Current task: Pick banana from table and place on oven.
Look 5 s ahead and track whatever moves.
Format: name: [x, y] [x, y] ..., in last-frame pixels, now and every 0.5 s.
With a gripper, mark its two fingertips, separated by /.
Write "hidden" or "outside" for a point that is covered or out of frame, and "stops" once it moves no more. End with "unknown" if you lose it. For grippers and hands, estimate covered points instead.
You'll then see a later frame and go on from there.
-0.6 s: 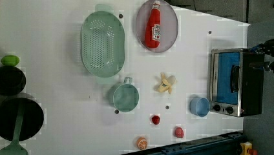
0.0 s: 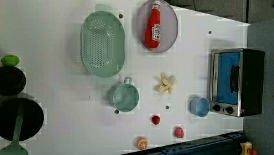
half-peeled toy banana: [166, 84] [166, 84] [166, 84] [165, 84] [163, 88] [161, 91] stops
black robot gripper: outside outside outside [183, 72]/[192, 85] [177, 77]/[184, 86] [171, 83]/[175, 87] [178, 78]/[181, 82] [217, 77]/[220, 82] [241, 78]/[243, 84] outside [270, 81]/[271, 85]

